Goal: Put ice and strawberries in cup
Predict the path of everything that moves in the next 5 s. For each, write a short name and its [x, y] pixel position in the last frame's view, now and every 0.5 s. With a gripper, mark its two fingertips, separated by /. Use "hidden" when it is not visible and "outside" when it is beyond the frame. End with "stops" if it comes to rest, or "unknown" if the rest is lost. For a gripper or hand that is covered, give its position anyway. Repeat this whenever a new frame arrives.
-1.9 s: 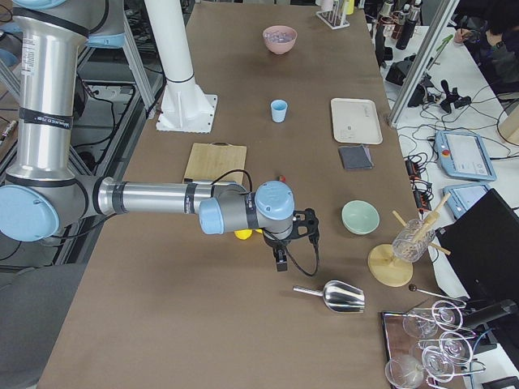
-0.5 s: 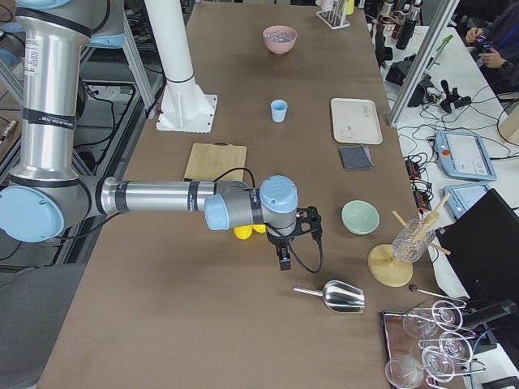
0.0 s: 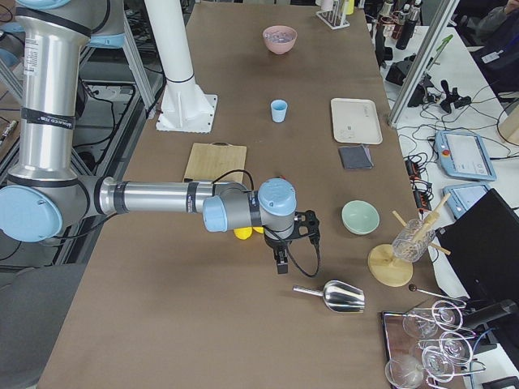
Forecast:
robot's left gripper: outside/[298, 2] outside/[298, 3] outside/[298, 3] outside/[298, 3] outside/[299, 3] outside/[299, 4] outside/[297, 3] outside/[297, 4] outside/[295, 5] [292, 0]/[290, 6] [290, 6]/[287, 13]
robot's right gripper: [277, 241]/[282, 268] [275, 244]/[279, 271] [277, 243]/[281, 269] [282, 238]/[286, 264] [286, 236]/[290, 263] [286, 236]/[290, 263] [287, 235]/[292, 261] stops

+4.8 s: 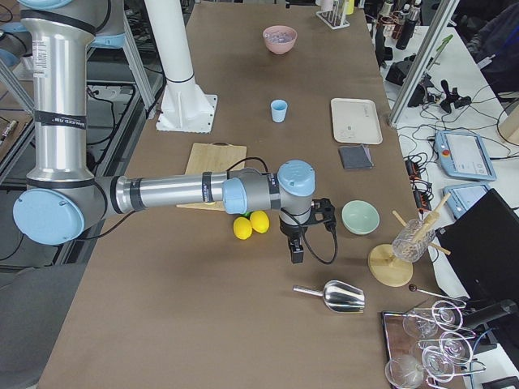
robot's left gripper: [291, 4]/[288, 10] [290, 7]/[287, 13] [293, 4]/[290, 10] [291, 4]/[289, 11] [288, 13]/[286, 21] [284, 27]/[282, 34] [285, 32]/[283, 39] stops

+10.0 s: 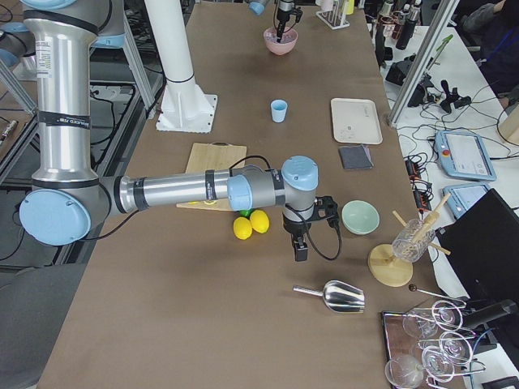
clear ice cube: [278, 41] [278, 41] [278, 41] [280, 38] [288, 27] [294, 22] [293, 36] [280, 66] [273, 88] [277, 95] [280, 102]
robot's left gripper: [280, 42]/[278, 44] [279, 42]/[277, 46] [278, 43]/[277, 45] [278, 43]/[277, 45] [285, 32]/[284, 33] [299, 19]/[298, 20] [293, 37]/[292, 38] [276, 72]/[275, 73] [276, 91]/[275, 92] [282, 102]/[282, 104] [283, 103]/[282, 105]
robot's right gripper: [292, 233]/[299, 259] [292, 234]/[298, 259] [291, 235]/[297, 261] [291, 235]/[297, 261] [291, 235]/[297, 260] [291, 235]/[297, 260] [292, 233]/[298, 258] [297, 225]/[304, 250] [299, 217]/[308, 241] stops

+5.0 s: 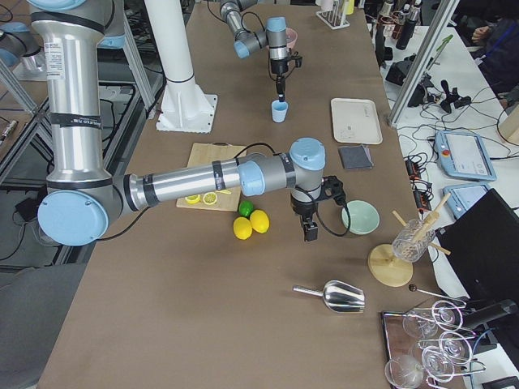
robot's left gripper: [282, 103]/[282, 104] [284, 85]/[284, 89] [301, 56]/[300, 61] [303, 31]/[300, 36] [293, 25]/[290, 31] [287, 24]/[284, 30] [281, 27]/[279, 33] [278, 32]/[276, 37] [273, 33]/[271, 38] stops
robot's right gripper: [299, 216]/[308, 239] [298, 215]/[308, 239] [299, 211]/[309, 233] [300, 205]/[310, 227] [300, 205]/[310, 227] [300, 206]/[309, 228] [299, 206]/[309, 228] [299, 206]/[309, 228] [299, 207]/[309, 229] [297, 209]/[307, 231] [296, 210]/[306, 232]

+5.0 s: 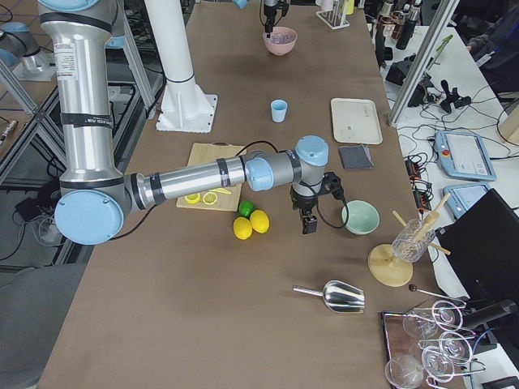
clear ice cube: [268, 36] [268, 36] [268, 36] [268, 36] [268, 36] [271, 34] [280, 28] [293, 29] [287, 52] [283, 70] [280, 87]
robot's left gripper: [271, 34]/[268, 40] [271, 35]/[268, 40] [271, 35]/[268, 40] [270, 36]/[268, 40] [269, 38]/[268, 40] [270, 35]/[268, 38] [284, 26]/[282, 28] [298, 27]/[297, 29] [289, 52]/[288, 54] [283, 82]/[282, 84] [280, 99]/[279, 100]

